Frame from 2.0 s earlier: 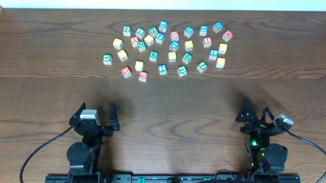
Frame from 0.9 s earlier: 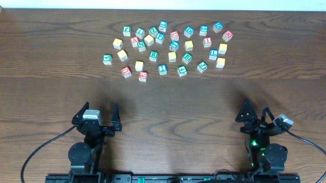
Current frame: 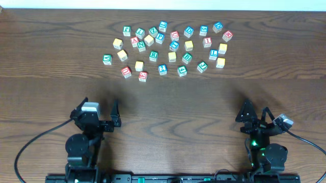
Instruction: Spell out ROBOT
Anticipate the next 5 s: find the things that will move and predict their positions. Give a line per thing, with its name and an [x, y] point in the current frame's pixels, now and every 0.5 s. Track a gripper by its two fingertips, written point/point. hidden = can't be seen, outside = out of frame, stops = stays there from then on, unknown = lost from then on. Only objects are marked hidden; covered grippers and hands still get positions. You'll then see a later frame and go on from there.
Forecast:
robot's left gripper: [88, 97]/[115, 99] [84, 78]/[113, 80] [95, 40]/[121, 42] [105, 23]/[129, 24] [130, 33]/[152, 36] [137, 44]/[155, 47] [141, 50]/[158, 54] [148, 51]/[158, 54] [150, 54]/[156, 56] [146, 46]/[152, 46] [141, 80]/[148, 80]

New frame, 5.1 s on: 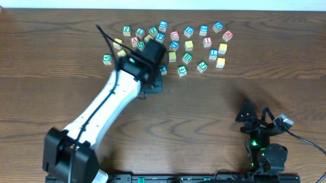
robot's left gripper: [146, 85]/[153, 85] [146, 98]/[152, 99] [146, 98]/[153, 99] [139, 95]/[151, 96] [143, 57]/[157, 58] [153, 45]/[171, 45] [162, 50]/[181, 50] [165, 52]/[176, 52] [168, 52]/[173, 52] [163, 48]/[169, 48] [159, 79]/[165, 80]

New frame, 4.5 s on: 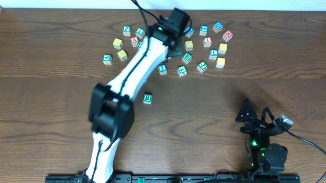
robot's left gripper: [163, 48]/[169, 48] [159, 79]/[165, 80] [158, 93]/[164, 93] [154, 97]/[163, 97] [151, 82]/[165, 84] [162, 48]/[177, 52] [175, 43]/[189, 49] [180, 51]/[192, 58] [183, 48]/[194, 55] [182, 53]/[192, 59] [184, 54]/[190, 57]

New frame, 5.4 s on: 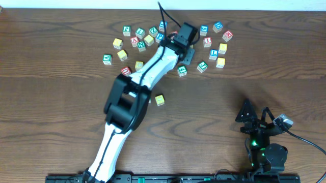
robot's left gripper: [180, 50]/[185, 53] [160, 59]/[167, 59] [168, 88]/[174, 88] [169, 93]/[175, 92] [167, 96]/[173, 95] [165, 98]/[170, 97] [162, 99]/[171, 97] [160, 86]/[172, 85] [166, 47]/[179, 49] [176, 35]/[191, 37] [187, 34]/[203, 37]

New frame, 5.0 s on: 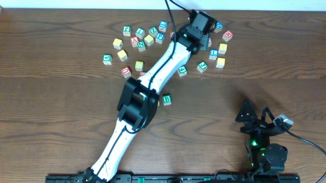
robot's left gripper: [187, 34]/[203, 37] [183, 40]/[197, 41] [186, 41]/[193, 42] [186, 42]/[193, 43] [185, 43]/[190, 44] [171, 41]/[177, 42] [174, 71]/[180, 72] [181, 88]/[186, 88] [173, 89]/[178, 89] [172, 95]/[177, 94] [168, 99]/[182, 99]

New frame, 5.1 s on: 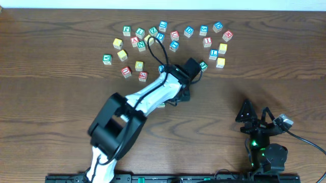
robot's left gripper: [169, 96]/[182, 96] [174, 74]/[188, 76] [136, 62]/[151, 63] [89, 52]/[110, 51] [72, 54]/[99, 51] stops
robot's right gripper: [247, 100]/[265, 107] [247, 100]/[265, 107] [247, 100]/[265, 107] [247, 100]/[265, 107] [247, 100]/[265, 107] [247, 100]/[265, 107] [247, 100]/[265, 107] [247, 100]/[265, 107] [236, 101]/[257, 102] [225, 68]/[250, 66] [185, 36]/[207, 29]

